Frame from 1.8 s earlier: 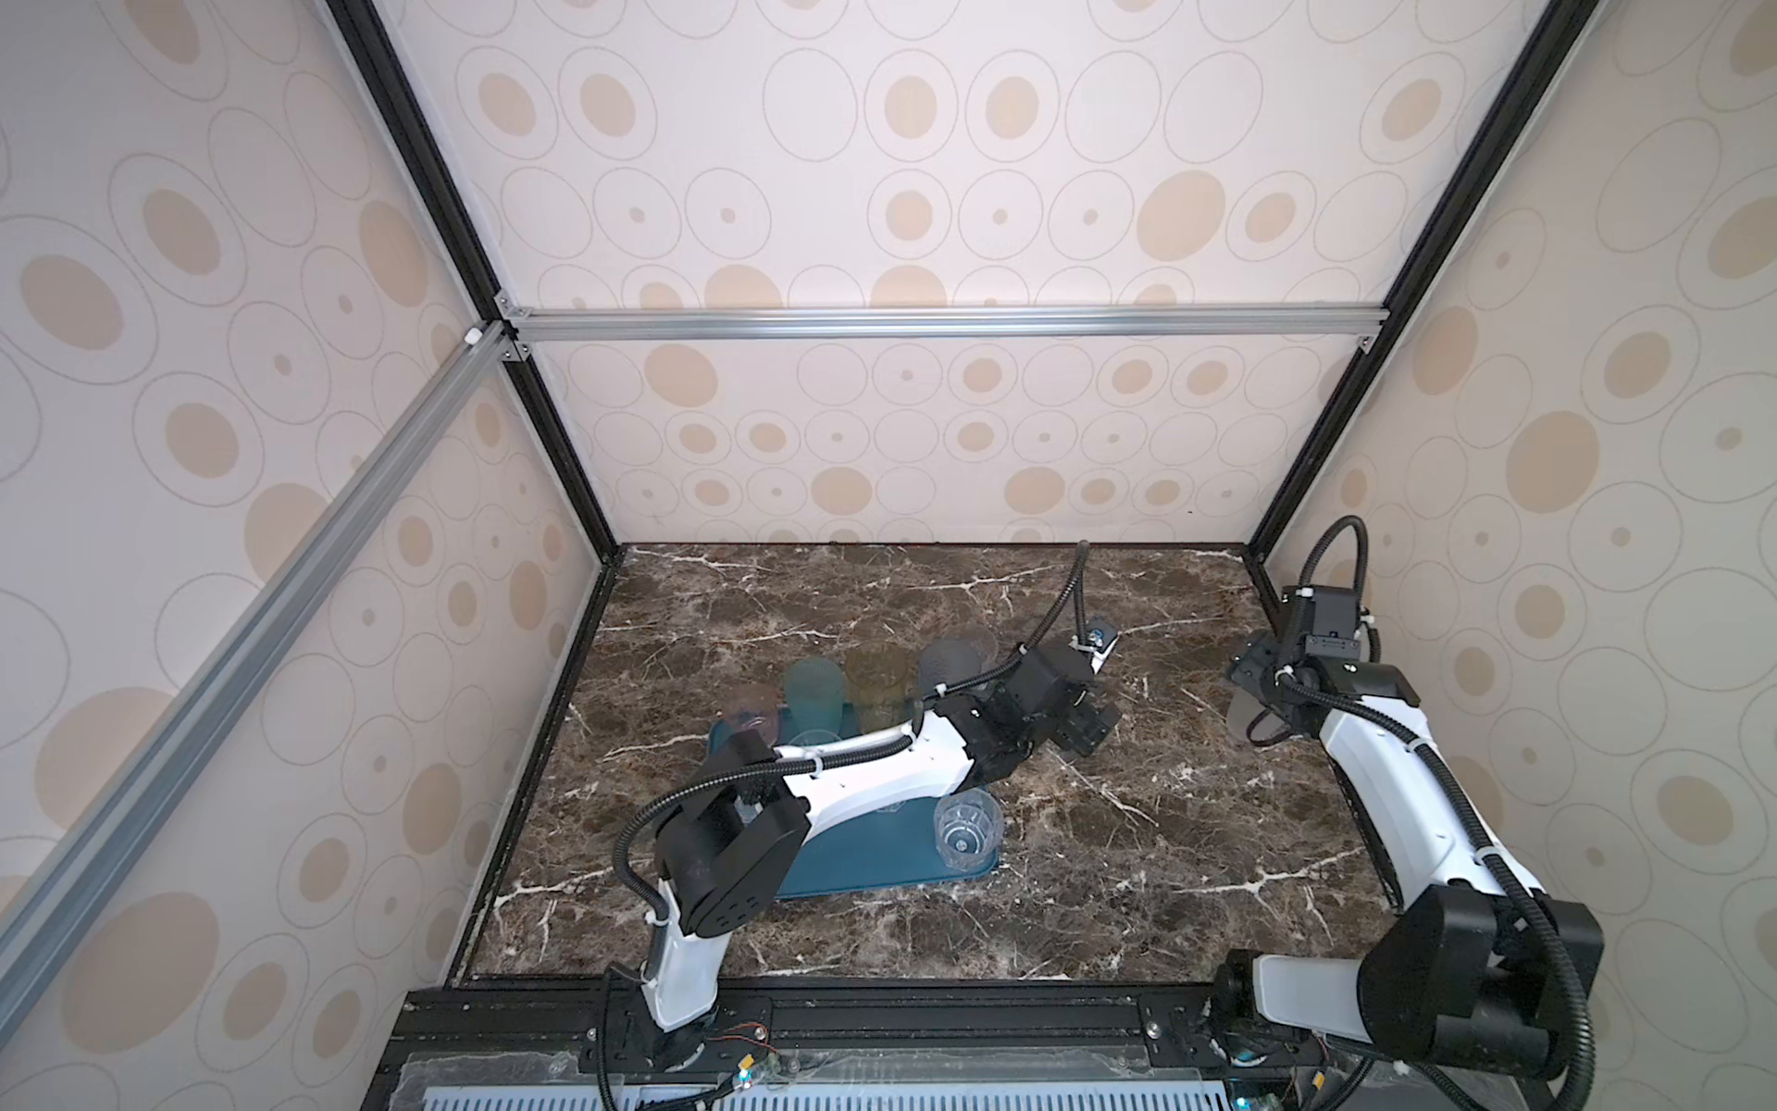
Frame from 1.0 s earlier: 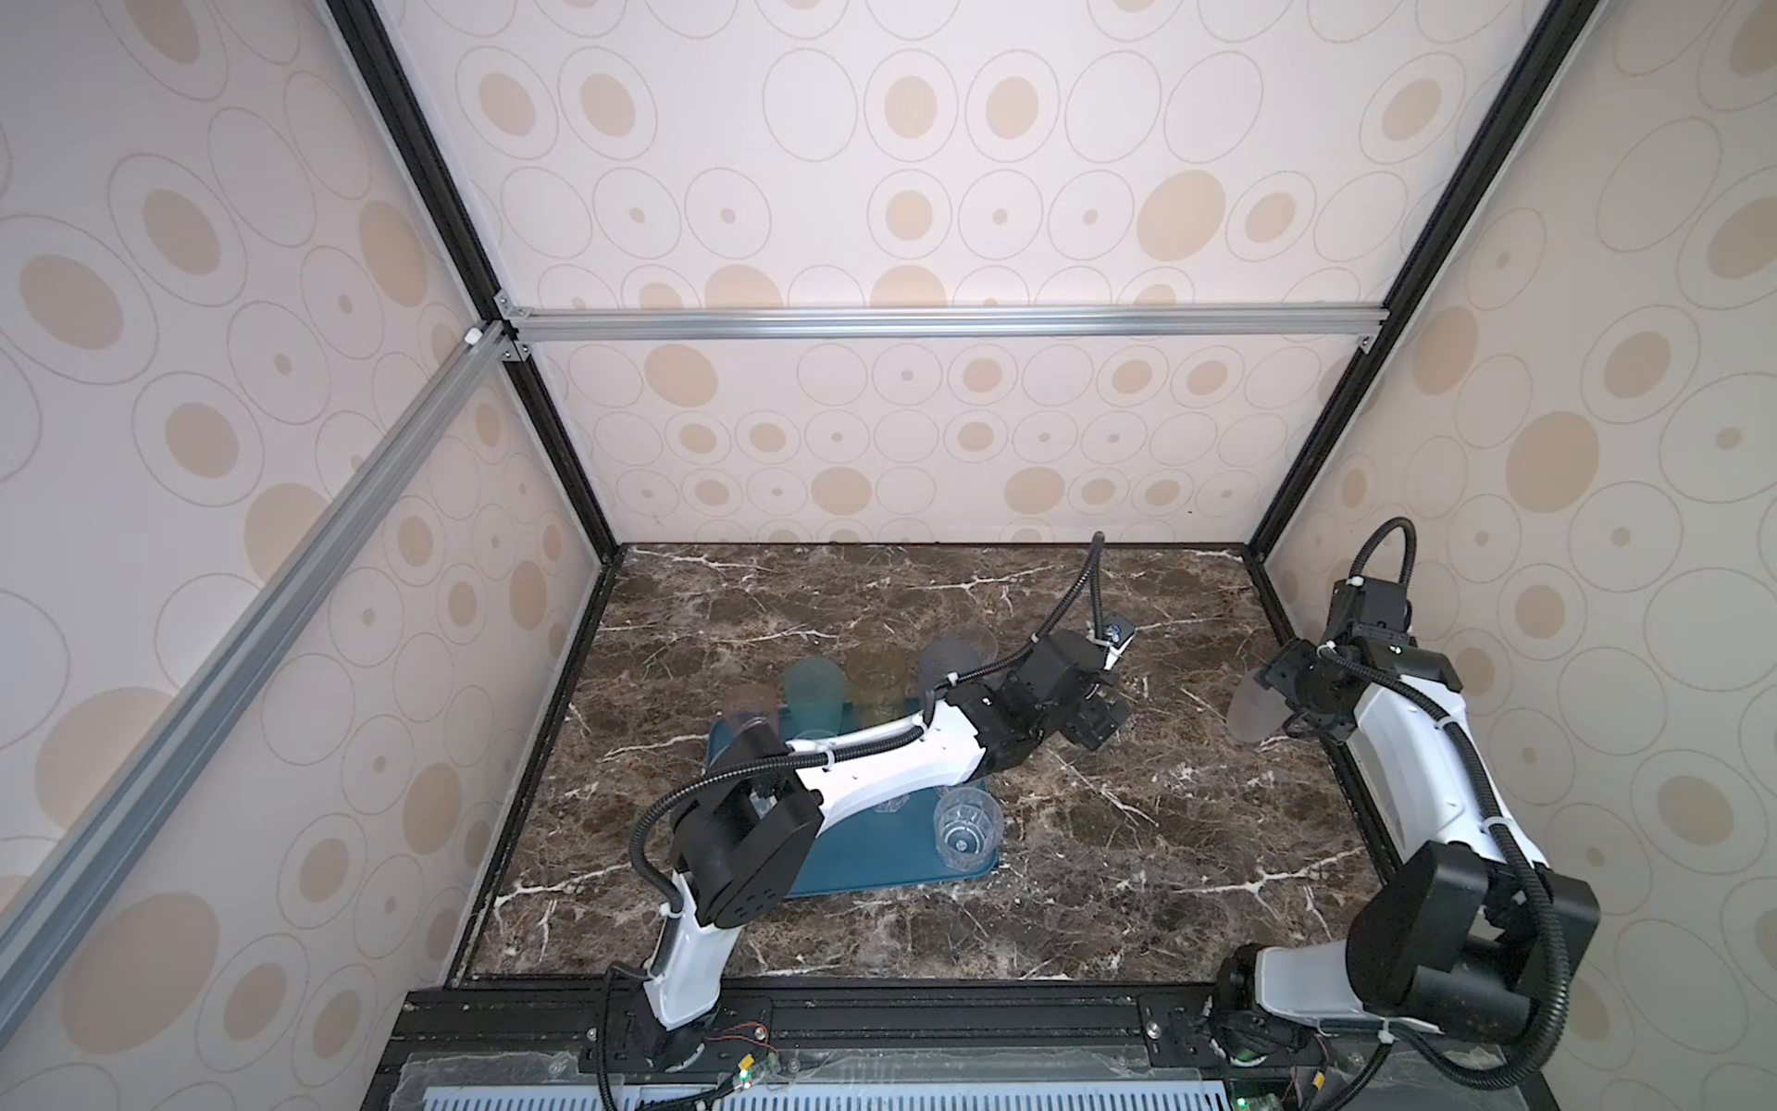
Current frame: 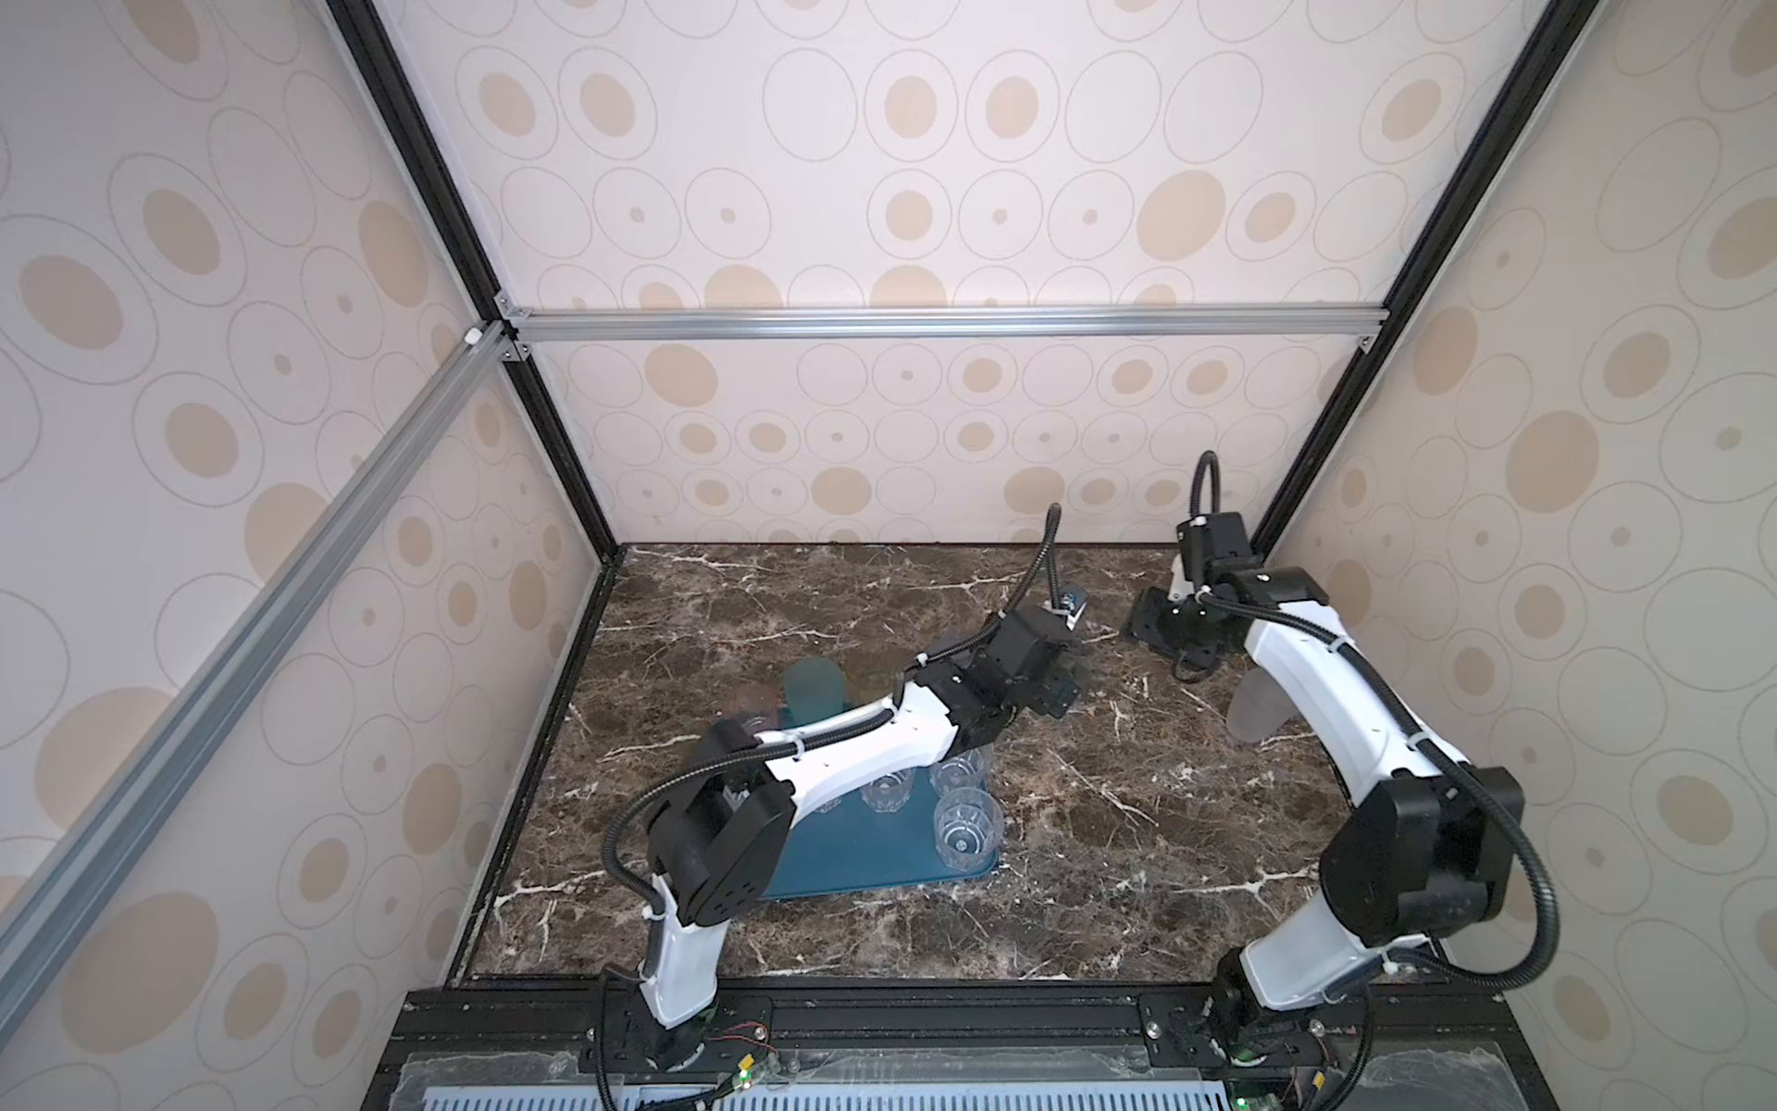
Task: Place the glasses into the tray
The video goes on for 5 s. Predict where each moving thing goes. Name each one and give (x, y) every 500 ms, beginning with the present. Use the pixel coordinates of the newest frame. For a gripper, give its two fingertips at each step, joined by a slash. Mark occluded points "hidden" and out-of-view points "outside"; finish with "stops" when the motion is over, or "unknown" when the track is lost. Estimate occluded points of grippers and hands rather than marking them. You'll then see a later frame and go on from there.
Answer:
clear faceted glass: hidden hidden hidden (979, 658) (1014, 651) (1060, 666) (1031, 728) (935, 789) (889, 833) stops
left gripper: (1047, 667)/(1077, 700) (983, 668)/(1019, 697) (920, 669)/(961, 693) (881, 671)/(925, 693) (870, 675)/(914, 697) (833, 685)/(880, 705) (784, 687)/(834, 705) (745, 690)/(798, 706) (713, 707)/(768, 721) stops
right gripper: (1124, 636)/(1147, 603) (1070, 638)/(1086, 609) (1015, 640)/(1026, 616) (992, 646)/(1000, 623) (1025, 650)/(1035, 625) (1077, 666)/(1085, 638) (1051, 729)/(1056, 698) (954, 783)/(960, 753) (893, 828)/(906, 805) (886, 829)/(903, 809) (899, 806)/(917, 785)

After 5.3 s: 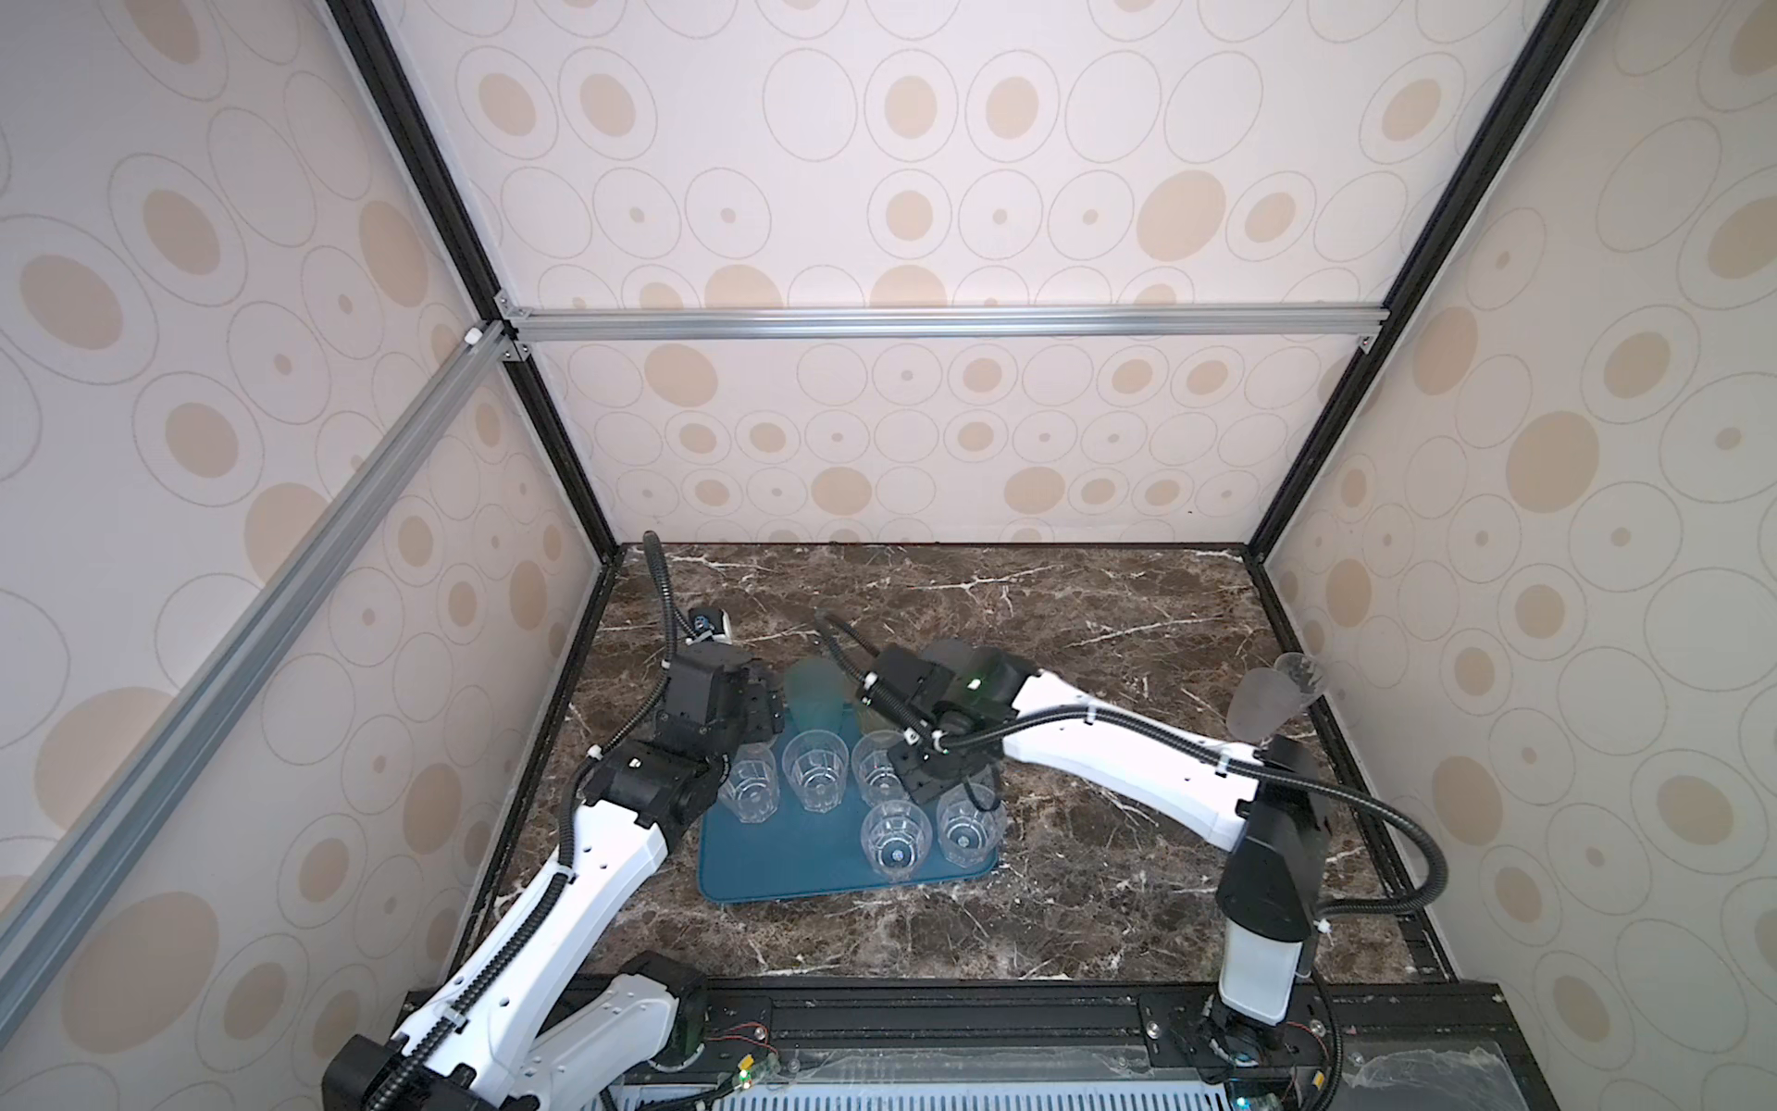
frosted glass: (1258, 705) hidden (1258, 705) (1258, 705) (1258, 705) (1238, 700) (1162, 719) (1100, 749) (1101, 753) (1102, 755) (1092, 730)
left gripper: (719, 692)/(775, 705) (909, 693)/(949, 718) (1030, 699)/(1057, 733) (1058, 708)/(1080, 744) (1058, 710)/(1080, 746) (1054, 710)/(1076, 746) (1021, 707)/(1044, 743) (997, 708)/(1021, 744) (1014, 714)/(1039, 751) (1030, 720)/(1054, 756) (1005, 705)/(1032, 739)
right gripper: (905, 794)/(925, 772) (1094, 685)/(1100, 650) (1194, 690)/(1215, 667) (1213, 689)/(1246, 685) (1214, 680)/(1252, 686) (1196, 680)/(1233, 685) (1127, 710)/(1156, 707) (1079, 743)/(1102, 728) (1107, 741)/(1124, 717) (1127, 742)/(1138, 712) (1112, 732)/(1118, 703)

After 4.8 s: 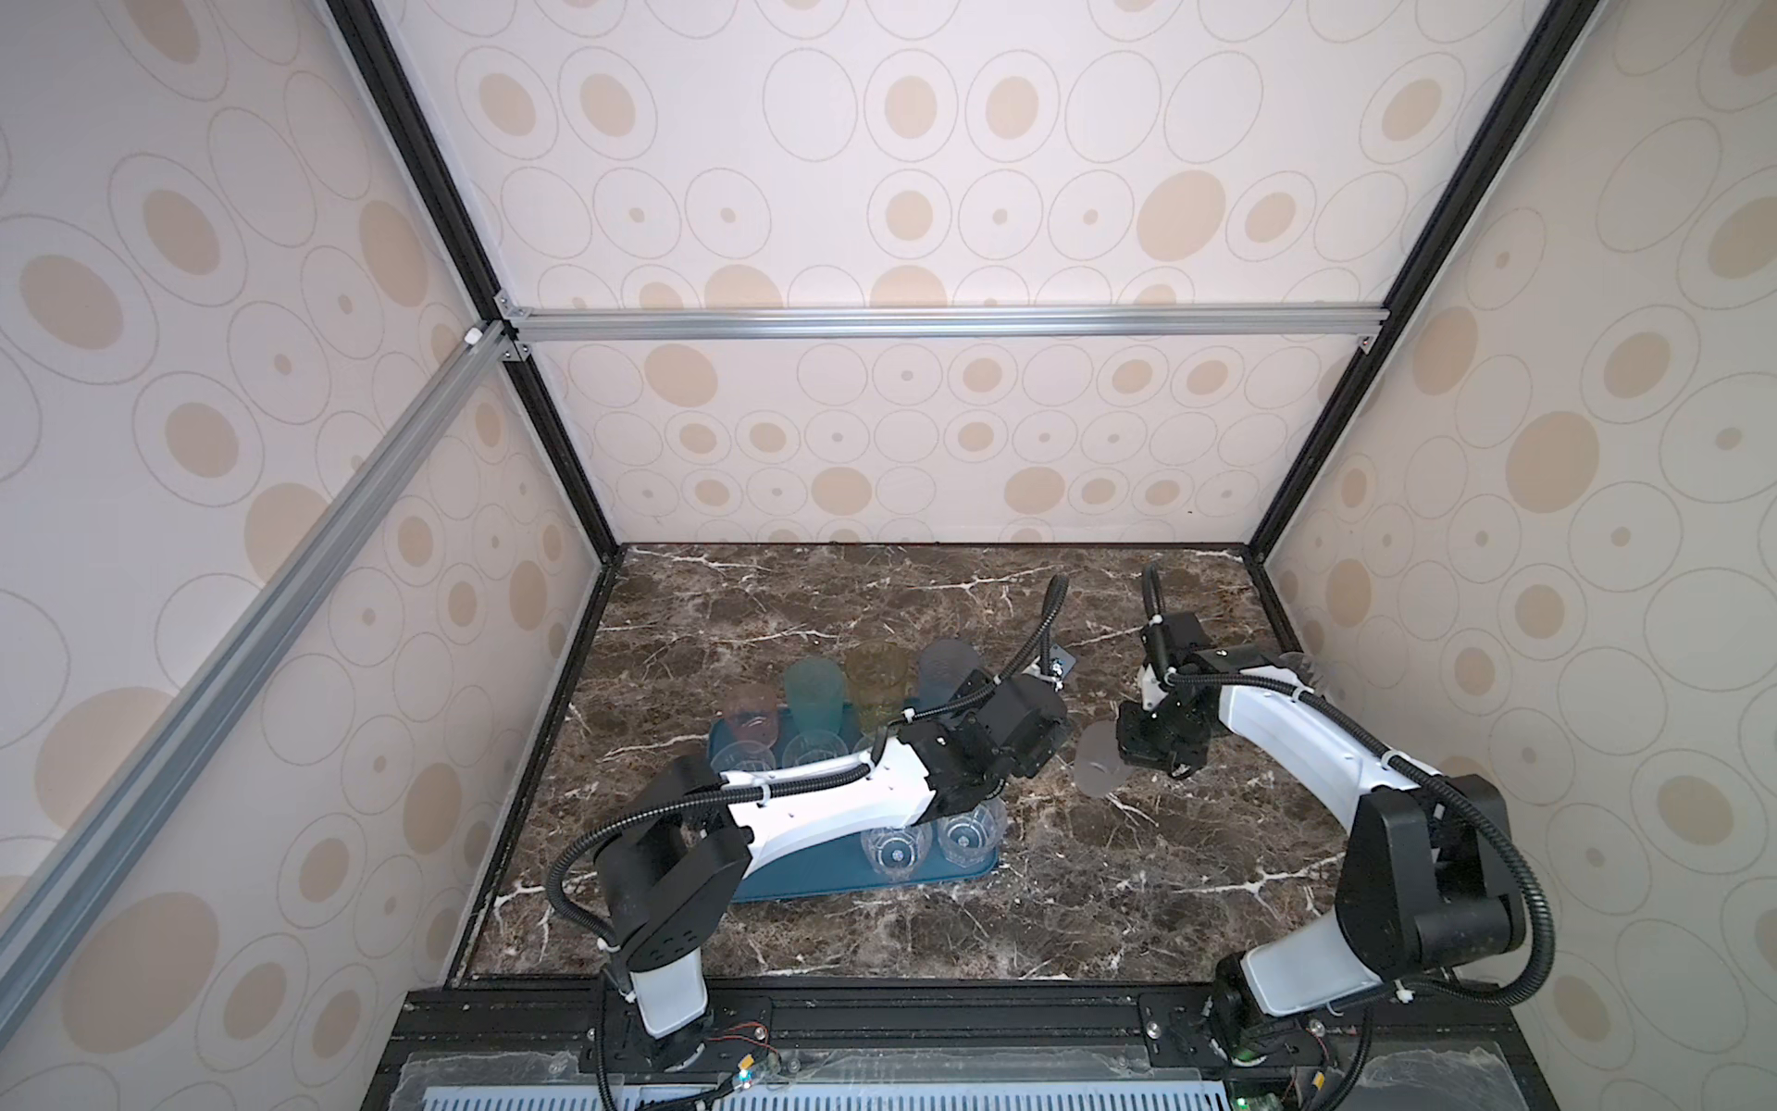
frosted glass: (1102, 755) (1077, 692) (897, 742) (828, 821) (824, 845) stops
left gripper: (1038, 722)/(1061, 758) (955, 680)/(989, 711) (725, 678)/(780, 694) (670, 697)/(726, 708) (692, 697)/(747, 709) (743, 688)/(795, 705) (794, 680)/(843, 700) (881, 678)/(922, 704) (1022, 685)/(1049, 720) (1043, 688)/(1069, 724) (1046, 691)/(1071, 729)
right gripper: (1119, 753)/(1127, 725) (1102, 700)/(1105, 669) (925, 747)/(927, 717) (840, 817)/(849, 793) (850, 815)/(860, 791) (914, 757)/(921, 728) (978, 699)/(982, 665) (1069, 658)/(1078, 631) (1201, 644)/(1224, 638) (1228, 648)/(1260, 652) (1252, 661)/(1283, 667)

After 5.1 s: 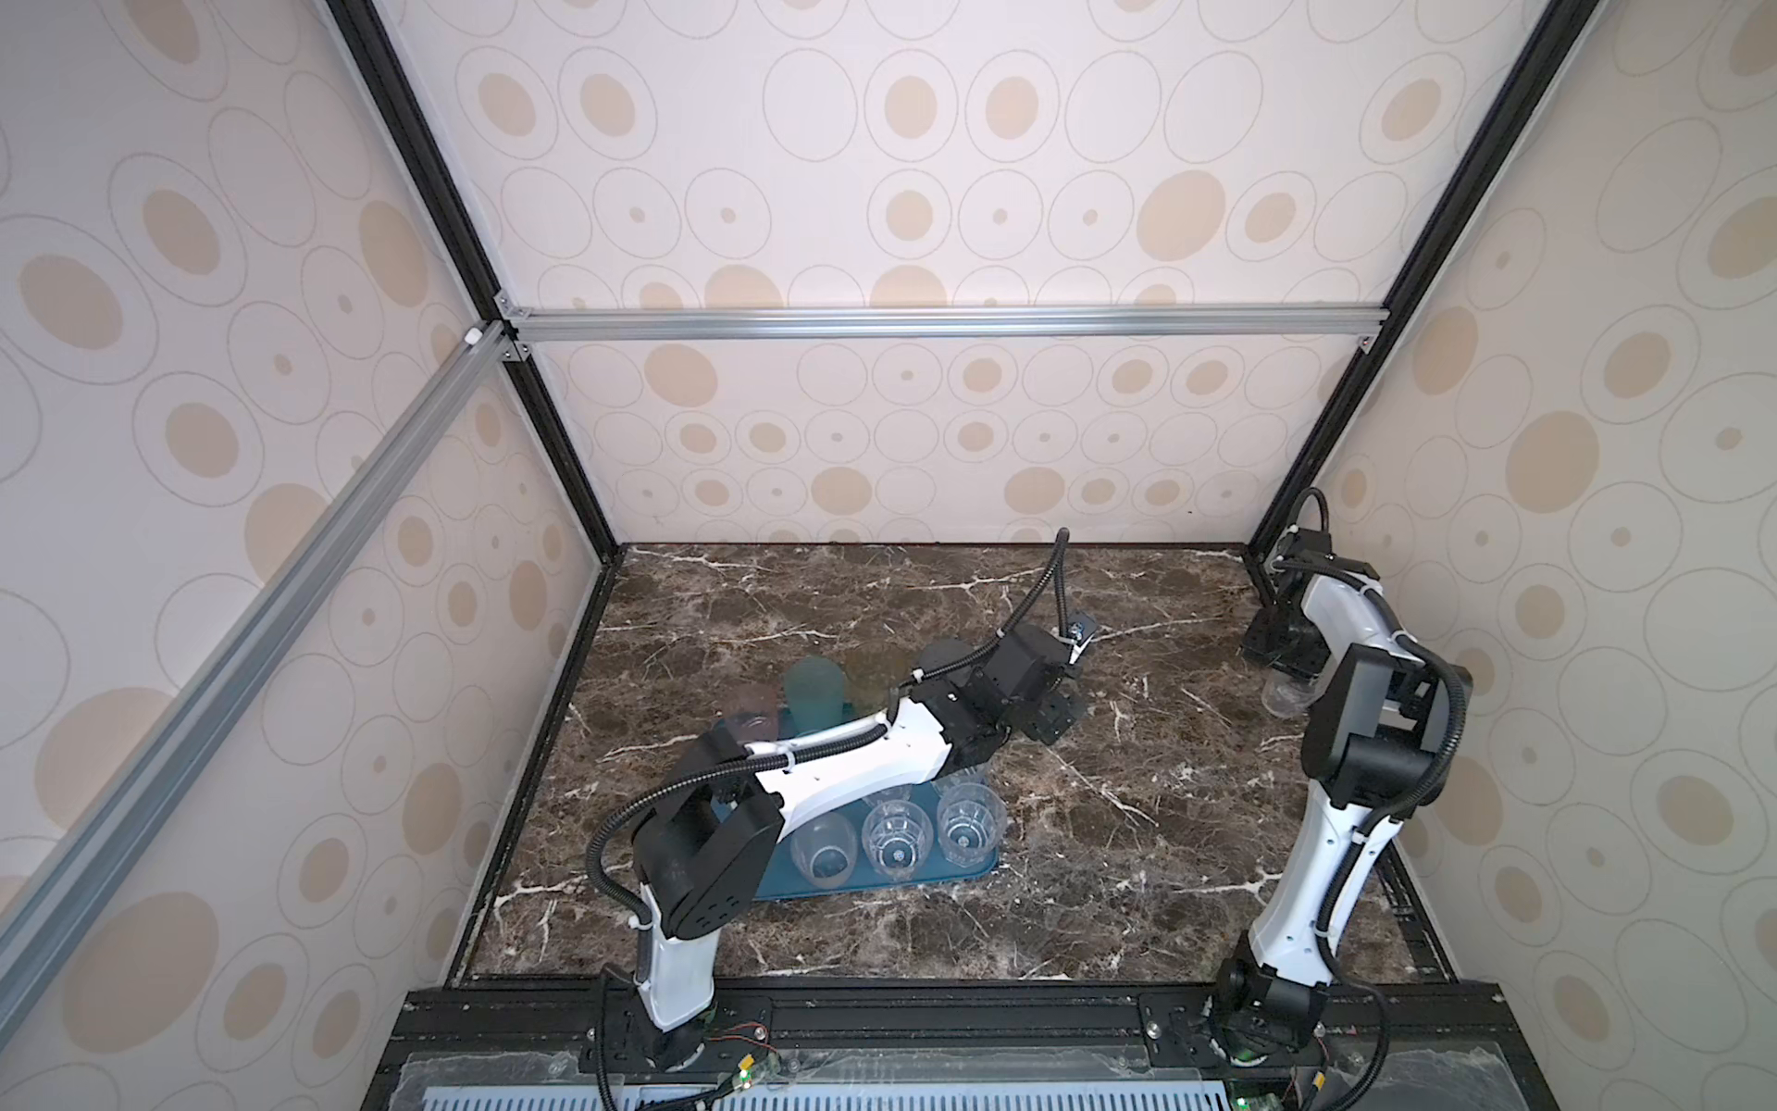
small clear glass: (1291, 683) (1263, 683) hidden (1077, 753) (1083, 755) (1059, 714) (905, 694) (744, 803) (736, 847) stops
left gripper: (1047, 692)/(1072, 730) (1047, 692)/(1072, 730) (1005, 689)/(1033, 722) (977, 703)/(1008, 736) (908, 705)/(947, 733) (819, 696)/(864, 717) (683, 680)/(739, 694) (627, 697)/(686, 705) stops
right gripper: (1258, 664)/(1288, 669) (1230, 661)/(1258, 669) (1063, 733)/(1086, 728) (1041, 758)/(1066, 750) (1105, 733)/(1111, 705) (1071, 715)/(1073, 686) (930, 705)/(927, 675) (764, 803)/(769, 775) (747, 842)/(758, 819) stops

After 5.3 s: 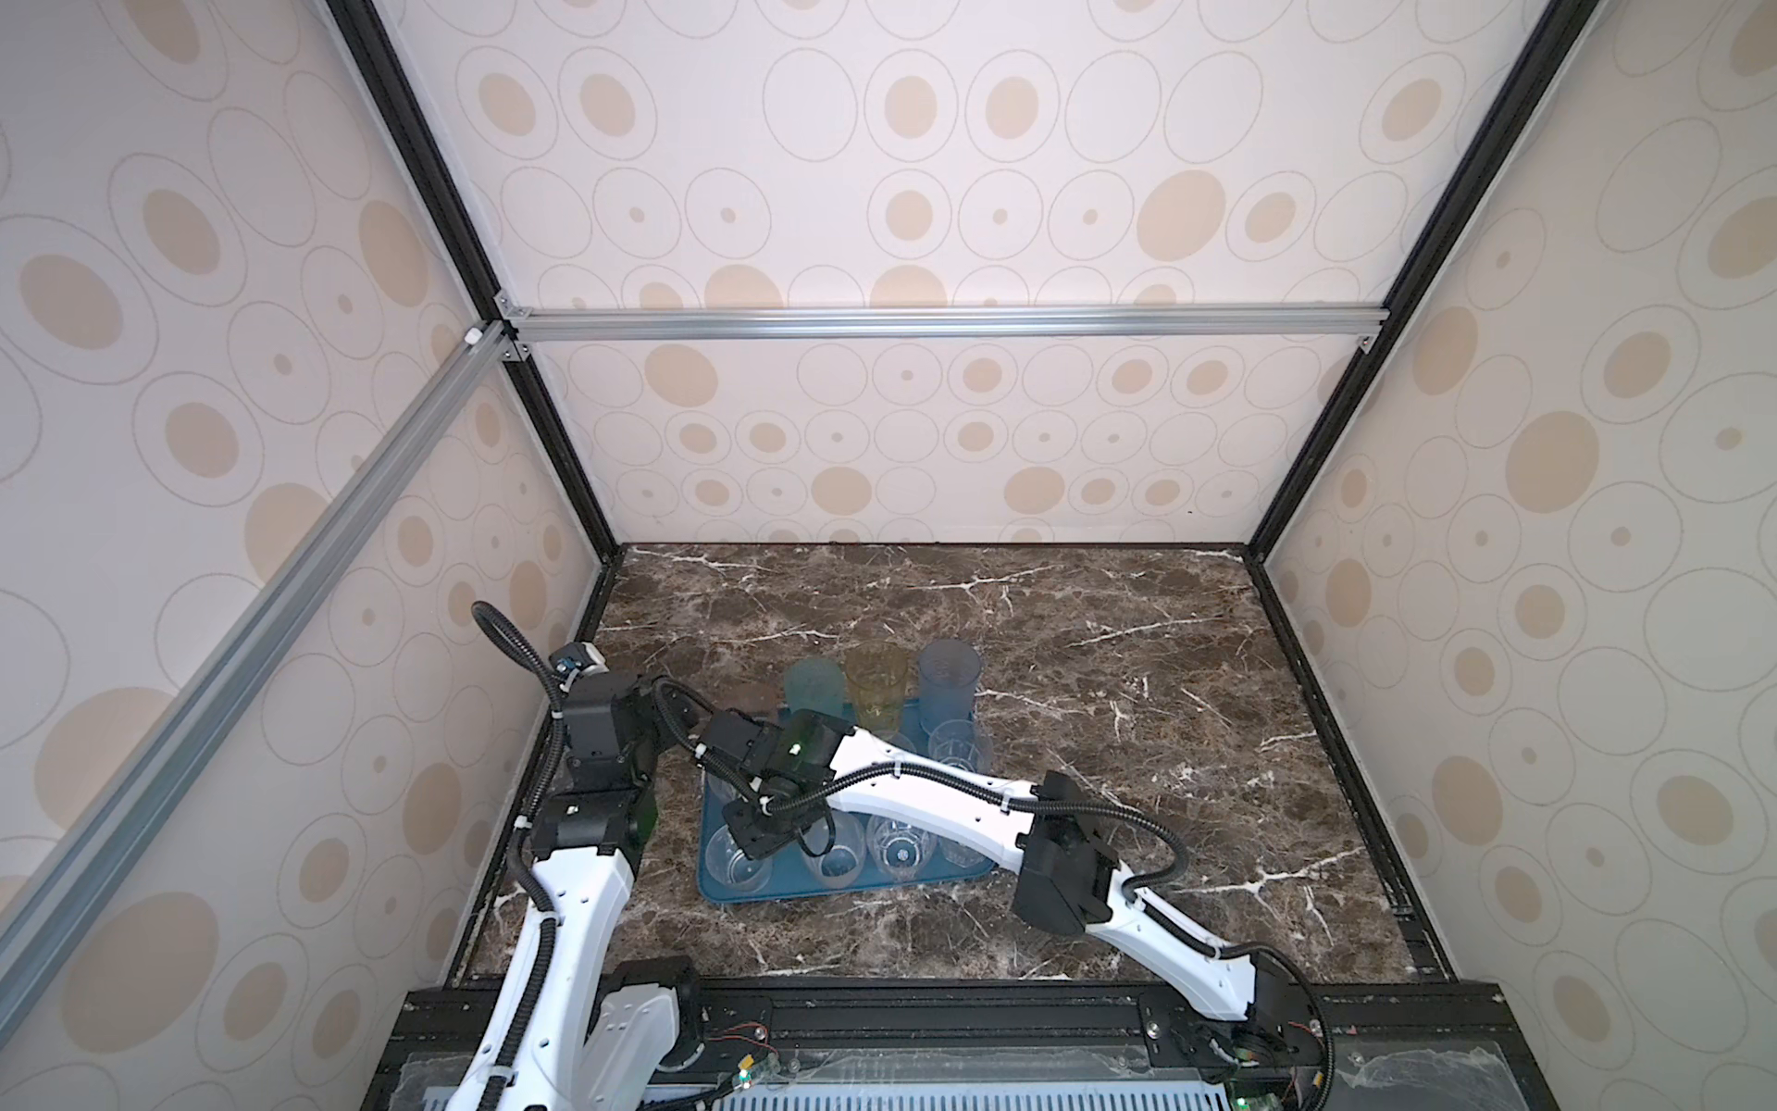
blue tray: (847, 797) (847, 797) (847, 797) (847, 797) (847, 797) (852, 796) (879, 792) (906, 788) (930, 785) stops
clear faceted glass: (900, 839) (900, 839) (900, 839) (900, 839) (898, 839) (898, 838) (920, 834) (942, 830) (963, 827) stops
frosted glass: (833, 847) (833, 847) (833, 847) (833, 847) (831, 847) (829, 846) (852, 842) (875, 838) (896, 834) stops
small clear glass: (736, 855) (736, 855) (736, 855) (736, 855) (736, 855) (742, 855) (773, 851) (803, 847) (830, 841) stops
pink glass: (750, 722) (750, 722) (750, 722) (750, 722) (750, 722) (755, 722) (781, 719) (806, 716) (831, 708) (844, 700) (844, 700)
teal glass: (814, 694) (814, 694) (814, 694) (814, 694) (814, 694) (818, 694) (843, 692) (868, 690) (893, 685) (908, 680) (908, 680)
yellow glass: (877, 689) (877, 689) (877, 689) (877, 689) (877, 689) (882, 688) (906, 685) (930, 682) (954, 678) (969, 675) (969, 675)
pale blue glass: (947, 680) (947, 680) (947, 680) (947, 680) (947, 680) (951, 679) (974, 673) (997, 667) (1022, 665) (1038, 667) (1038, 667)
clear faceted glass: (744, 780) (744, 780) (744, 780) (744, 780) (744, 780) (750, 780) (776, 776) (803, 772) (828, 766) (841, 761) (841, 761)
clear faceted glass: hidden hidden hidden (814, 769) (814, 769) (819, 769) (847, 765) (875, 761) (900, 756) stops
clear faceted glass: hidden hidden hidden (883, 769) (883, 769) (888, 768) (914, 763) (940, 758) (964, 754) stops
clear faceted glass: (958, 758) (958, 758) (958, 758) (958, 758) (957, 758) (960, 757) (981, 749) (1003, 741) (1025, 736) stops
clear faceted glass: (969, 822) (969, 822) (969, 822) (969, 822) (968, 823) (968, 827) (988, 823) (1009, 819) (1030, 817) stops
left gripper: (630, 708)/(689, 711) (623, 718)/(679, 723) (616, 728)/(669, 735) (616, 744)/(669, 753) (625, 750)/(677, 758) (625, 750)/(677, 758) (624, 749)/(676, 757) (623, 748)/(675, 756) (636, 746)/(689, 755) (680, 742)/(735, 753) (673, 725)/(743, 735)
right gripper: (741, 850)/(761, 825) (849, 816)/(864, 787) (958, 782)/(967, 750) (1033, 769)/(1041, 736) (997, 795)/(1003, 772) (993, 795)/(998, 781) (1012, 786)/(1018, 773) (1032, 778)/(1038, 764) (1058, 771)/(1064, 754) (1125, 731)/(1140, 704) (1150, 728)/(1192, 704)

